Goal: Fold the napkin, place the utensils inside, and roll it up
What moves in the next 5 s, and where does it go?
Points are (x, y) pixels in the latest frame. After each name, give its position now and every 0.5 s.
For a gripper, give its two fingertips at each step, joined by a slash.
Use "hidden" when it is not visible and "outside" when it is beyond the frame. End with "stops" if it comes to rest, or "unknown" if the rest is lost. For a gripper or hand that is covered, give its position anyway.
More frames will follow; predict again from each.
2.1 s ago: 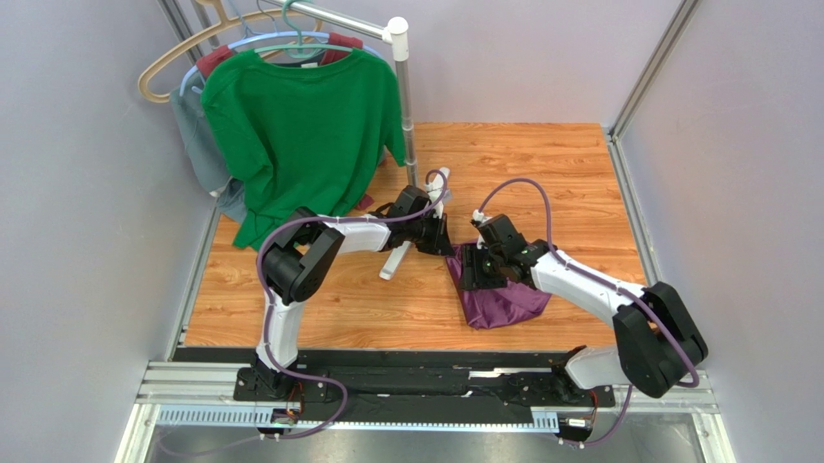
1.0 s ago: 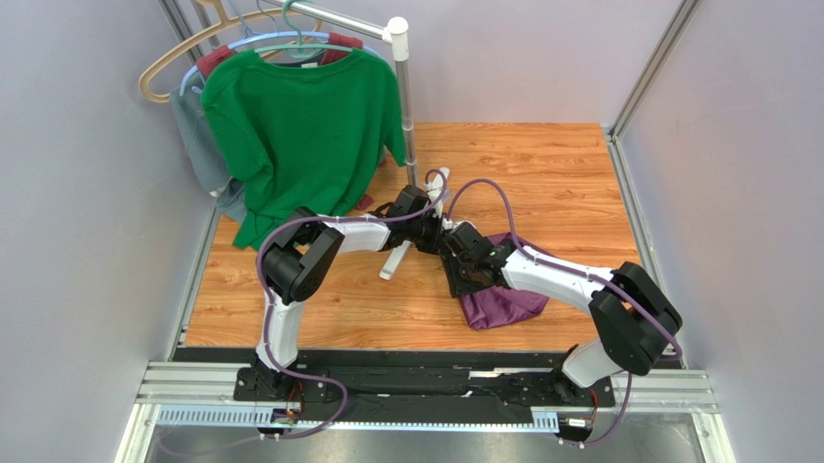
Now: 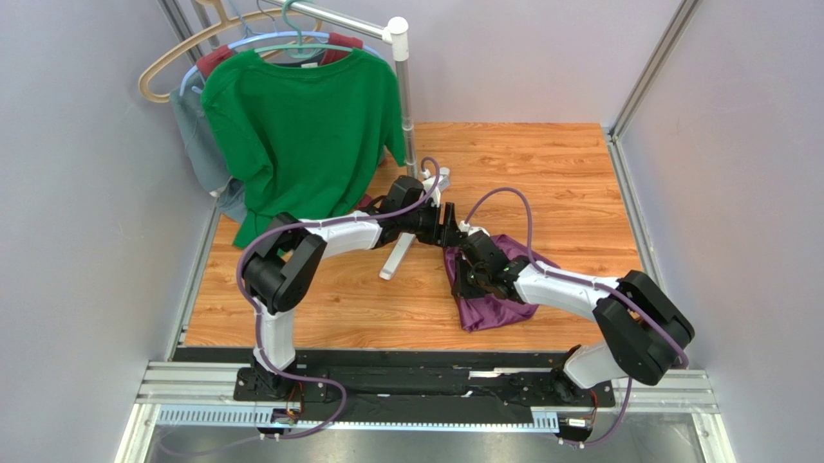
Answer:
robot's left gripper: (449, 240)/(465, 244) (443, 244)/(458, 249) (456, 237)/(466, 243) (466, 257)/(475, 260) (460, 259)/(470, 263) (445, 263)/(457, 269) (441, 246)/(454, 257) (441, 252)/(456, 260) (435, 257)/(453, 262) (438, 259)/(458, 261) (448, 259)/(462, 261)

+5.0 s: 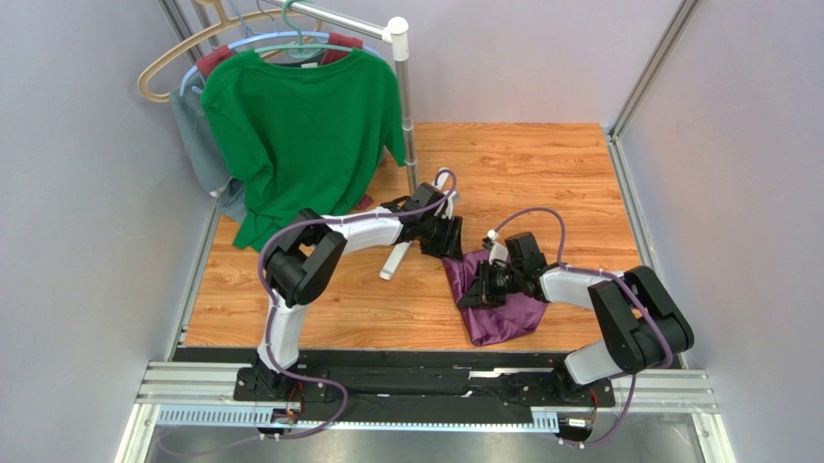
robot's left gripper: (448, 258)/(463, 261) (453, 264)/(454, 264) (452, 266)/(452, 266) (449, 271)/(449, 271) (448, 272)/(448, 272) (448, 272)/(448, 272) (442, 266)/(454, 270) (441, 253)/(457, 258) (439, 266)/(460, 270) stops
robot's right gripper: (459, 304)/(461, 305) (459, 304)/(460, 305) (461, 305)/(465, 306) (463, 302)/(480, 303) (468, 329)/(484, 326) (470, 337)/(472, 337) (463, 341)/(463, 341) stops

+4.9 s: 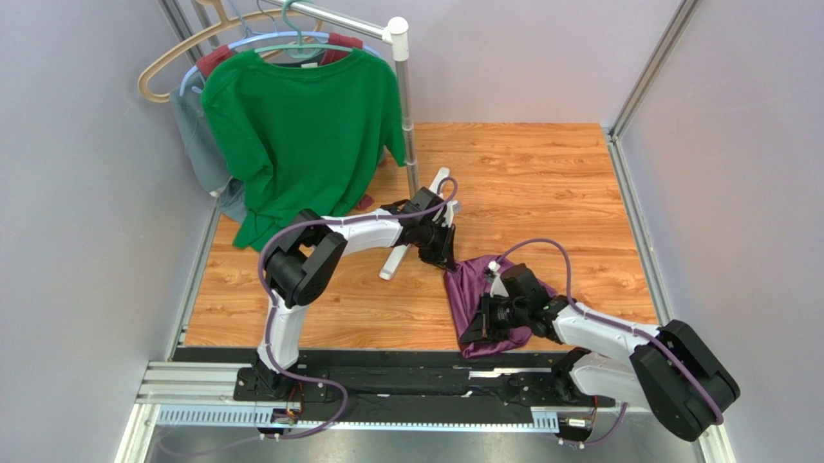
robot's left gripper: (453, 271)/(454, 271) (451, 272)/(452, 272) (448, 273)/(449, 274) (448, 274)/(449, 274) (446, 272)/(452, 274) (440, 255)/(461, 259) (441, 265)/(459, 267) (452, 265)/(463, 265) (461, 267)/(468, 267) (468, 269)/(468, 269) (445, 268)/(445, 268)
robot's right gripper: (462, 340)/(462, 340) (465, 335)/(471, 336) (454, 310)/(472, 308) (453, 307)/(461, 305) (454, 309)/(454, 309) (462, 308)/(462, 308) (468, 308)/(468, 308) (468, 308)/(468, 308) (466, 307)/(466, 307) (466, 307)/(466, 307) (447, 298)/(465, 301)

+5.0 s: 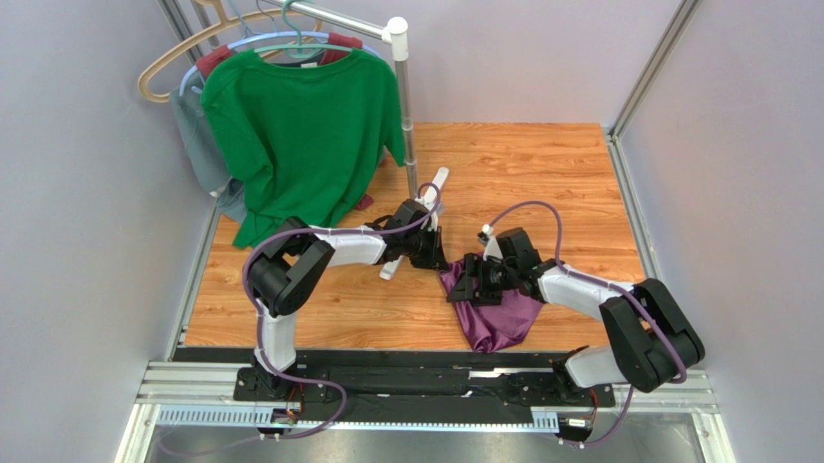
purple cloth napkin: (492, 302) (482, 298) (478, 298) (477, 300) (477, 301) (475, 304) (472, 305) (470, 302) (471, 299) (474, 299) (477, 301)
robot's right gripper: (448, 298)/(465, 302) (459, 310)/(479, 309) (463, 331)/(477, 331) (463, 337)/(473, 338) (465, 342)/(470, 342) (457, 346)/(457, 346) (449, 346)/(461, 349) (454, 345)/(476, 349) (462, 334)/(484, 342) (467, 319)/(489, 325) (445, 315)/(470, 311)

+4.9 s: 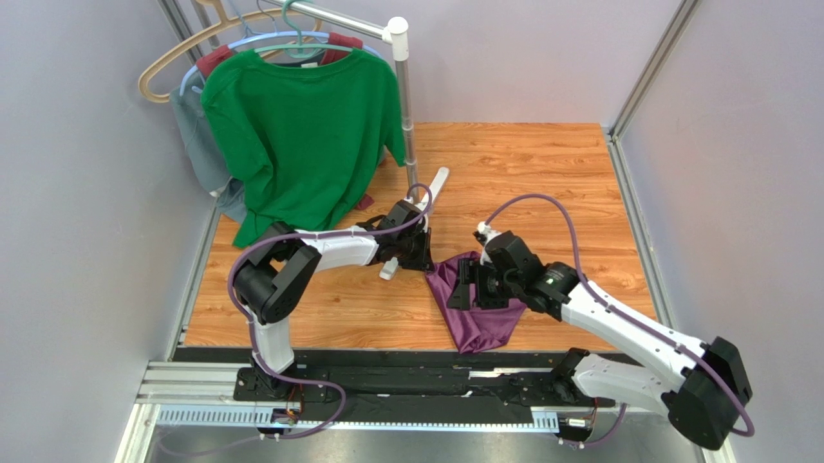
purple cloth napkin: (478, 301) (475, 301) (475, 301) (475, 302) (475, 306) (473, 309) (474, 303) (475, 300) (475, 300) (475, 288) (483, 268)
robot's left gripper: (432, 269)/(432, 269) (432, 269)/(432, 269) (432, 269)/(432, 269) (432, 269)/(432, 269) (432, 268)/(432, 268) (432, 268)/(432, 268) (433, 264)/(433, 264) (435, 261)/(435, 261) (436, 260)/(436, 260) (426, 254)/(447, 257) (412, 264)/(436, 268)
robot's right gripper: (449, 305)/(472, 304) (443, 326)/(467, 319) (446, 336)/(468, 329) (452, 338)/(463, 335) (448, 340)/(453, 339) (436, 343)/(448, 340) (453, 325)/(476, 321) (515, 296)/(534, 305) (525, 302)/(531, 304) (524, 278)/(525, 278) (524, 235)/(525, 235)

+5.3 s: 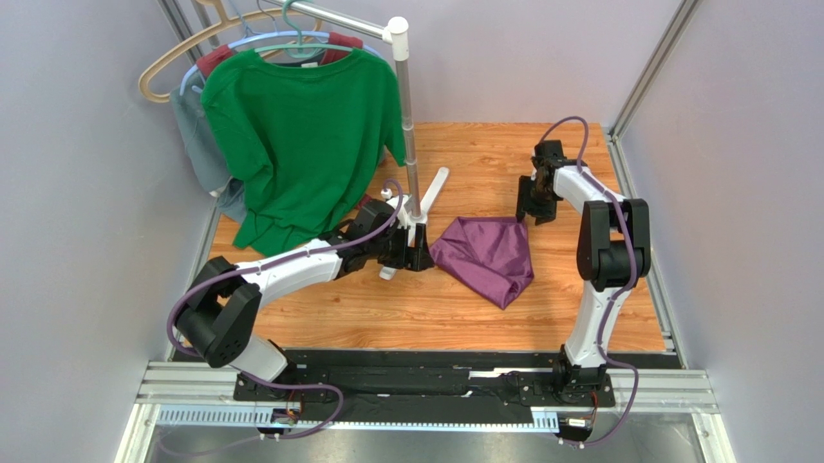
purple cloth napkin: (488, 256) (487, 257) (486, 259) (485, 263) (485, 267) (476, 282) stops
robot's left gripper: (407, 259)/(433, 264) (410, 243)/(434, 247) (382, 241)/(406, 241) (385, 244)/(408, 244) (390, 248)/(412, 247) (396, 250)/(415, 251) (409, 263)/(429, 265) (407, 265)/(428, 267) (412, 268)/(433, 269) (424, 270)/(427, 270) (427, 270)/(427, 270)
robot's right gripper: (521, 220)/(536, 222) (461, 259)/(483, 250) (457, 280)/(477, 269) (460, 284)/(474, 276) (462, 283)/(467, 281) (447, 299)/(450, 298) (442, 302)/(444, 302) (443, 302)/(444, 301) (443, 302)/(445, 301) (443, 301)/(444, 301) (440, 293)/(455, 287)

